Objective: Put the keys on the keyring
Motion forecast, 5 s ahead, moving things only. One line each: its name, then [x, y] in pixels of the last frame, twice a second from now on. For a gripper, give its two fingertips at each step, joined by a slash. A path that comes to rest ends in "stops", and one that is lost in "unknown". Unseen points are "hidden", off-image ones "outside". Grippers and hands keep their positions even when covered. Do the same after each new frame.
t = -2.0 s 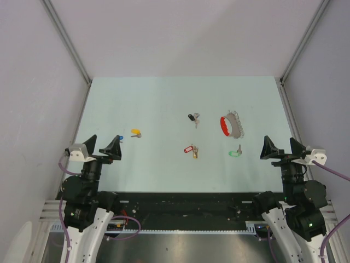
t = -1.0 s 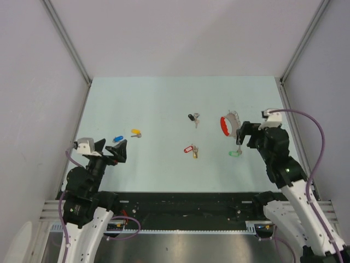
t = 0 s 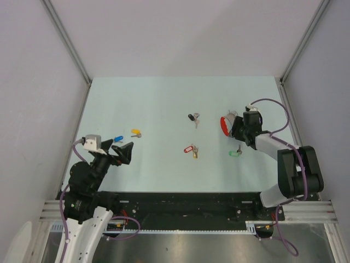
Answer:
metal keyring holder with red handle: [232, 125] [231, 124] [230, 123] [228, 121] [222, 124] [197, 139] [164, 136] [166, 154] stops
robot's left gripper: [113, 139]/[132, 142] [113, 139]/[132, 142] [114, 139]/[132, 142] [114, 139]/[133, 142] [114, 139]/[133, 142] [115, 140]/[133, 142] [115, 140]/[133, 142] [116, 140]/[134, 142] [125, 143]/[142, 145] [147, 152]/[163, 154] [161, 167]/[169, 166]
robot's right gripper: [231, 133]/[240, 135] [234, 130]/[239, 132] [233, 131]/[238, 132] [233, 131]/[234, 132] [226, 130]/[226, 130] [202, 122]/[202, 122] [164, 131]/[164, 131] [172, 164]/[172, 164] [170, 167]/[175, 163] [185, 157]/[195, 152] [203, 152]/[212, 149]

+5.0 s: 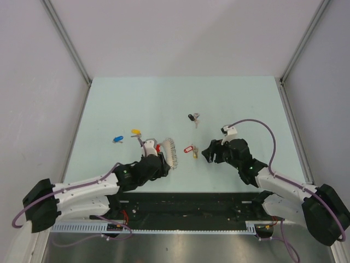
metal keyring holder with red handle: [166, 154] [166, 154] [166, 154] [166, 154] [166, 154] [166, 154] [166, 154] [166, 154] [169, 156] [180, 155] [177, 151]
robot's left gripper: [161, 166]/[169, 166] [164, 170]/[169, 170] [171, 168]/[175, 167] [164, 159]/[173, 158] [133, 139]/[150, 137] [124, 134]/[145, 135] [124, 133]/[144, 136] [127, 132]/[147, 136] [142, 136]/[159, 145] [155, 135]/[168, 151] [172, 139]/[176, 154]
robot's right gripper: [202, 152]/[212, 149] [203, 150]/[212, 148] [201, 151]/[210, 148] [186, 167]/[193, 161] [170, 168]/[175, 164] [169, 169]/[175, 165] [169, 167]/[173, 165] [170, 166]/[170, 166] [171, 153]/[171, 153] [178, 140]/[178, 140] [179, 145]/[179, 145]

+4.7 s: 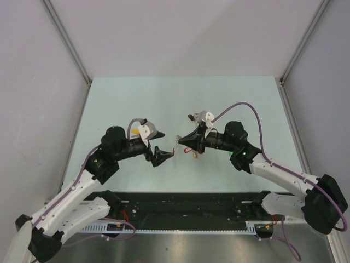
metal keyring holder with red handle: [176, 145] [178, 154] [177, 158] [175, 161] [177, 163] [178, 165] [177, 163] [176, 164] [176, 165] [176, 163] [175, 161]
robot's left gripper: [165, 135]/[173, 153] [174, 145]/[175, 157] [176, 150]/[176, 156] [176, 152]/[176, 155] [175, 152]/[176, 157] [175, 153]/[175, 156] [175, 155]/[175, 155] [174, 155]/[174, 155] [174, 156]/[174, 156] [174, 155]/[174, 155] [171, 153]/[171, 153]
robot's right gripper: [179, 140]/[179, 140] [179, 148]/[179, 148] [176, 152]/[176, 152] [176, 153]/[176, 153] [176, 153]/[176, 153] [175, 154]/[175, 154] [175, 154]/[175, 152] [182, 148]/[185, 140] [187, 152]/[190, 144] [185, 154]/[188, 147] [188, 146]/[195, 139]

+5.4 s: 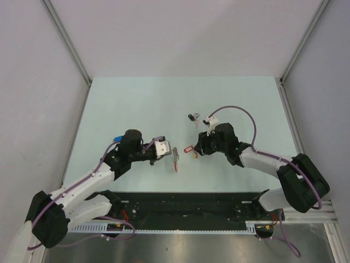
key with yellow tag: [196, 153] [196, 153] [196, 153] [196, 153] [196, 153] [196, 154] [196, 149] [195, 147] [191, 147] [186, 151] [182, 157]
robot's right gripper: [195, 148]/[201, 145] [195, 148]/[201, 147] [194, 143]/[199, 140] [197, 150]/[201, 146] [195, 150]/[198, 146] [196, 150]/[197, 149] [197, 148]/[197, 148] [198, 146]/[198, 146] [190, 145]/[190, 145] [186, 147]/[186, 147] [181, 153]/[181, 153]

